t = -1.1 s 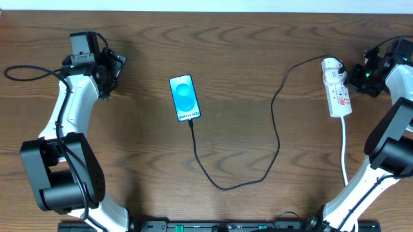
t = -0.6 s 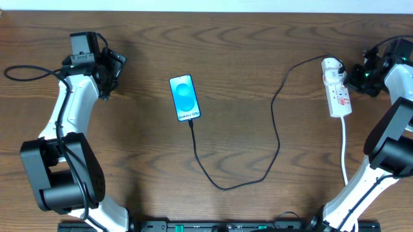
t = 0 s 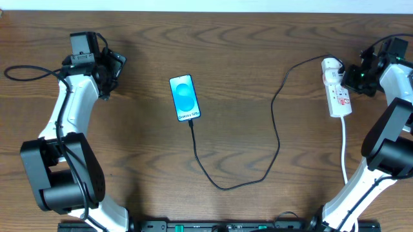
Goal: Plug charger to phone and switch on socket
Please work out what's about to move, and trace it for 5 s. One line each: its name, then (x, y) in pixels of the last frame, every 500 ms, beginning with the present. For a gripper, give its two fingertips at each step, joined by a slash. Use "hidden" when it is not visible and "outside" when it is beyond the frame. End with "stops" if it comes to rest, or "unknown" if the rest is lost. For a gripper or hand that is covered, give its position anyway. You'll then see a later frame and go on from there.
robot's right gripper: (344, 85)/(344, 85) (343, 85)/(343, 85) (342, 86)/(342, 86) (346, 83)/(346, 83) (367, 53)/(367, 53) (320, 42)/(322, 43) (293, 51)/(298, 50) (287, 61)/(323, 54) (304, 47)/(345, 43) (326, 83)/(371, 83) (314, 122)/(354, 123)

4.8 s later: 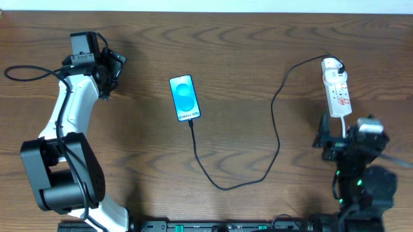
robot's left gripper: (106, 86)/(118, 61) (106, 86)/(118, 61) (106, 86)/(118, 61) (106, 86)/(118, 61) (104, 88)/(117, 64) (79, 90)/(101, 69) (94, 122)/(125, 116) (99, 132)/(133, 129) stops
robot's right gripper: (324, 114)/(366, 117) (300, 131)/(337, 129) (297, 134)/(332, 130) stops

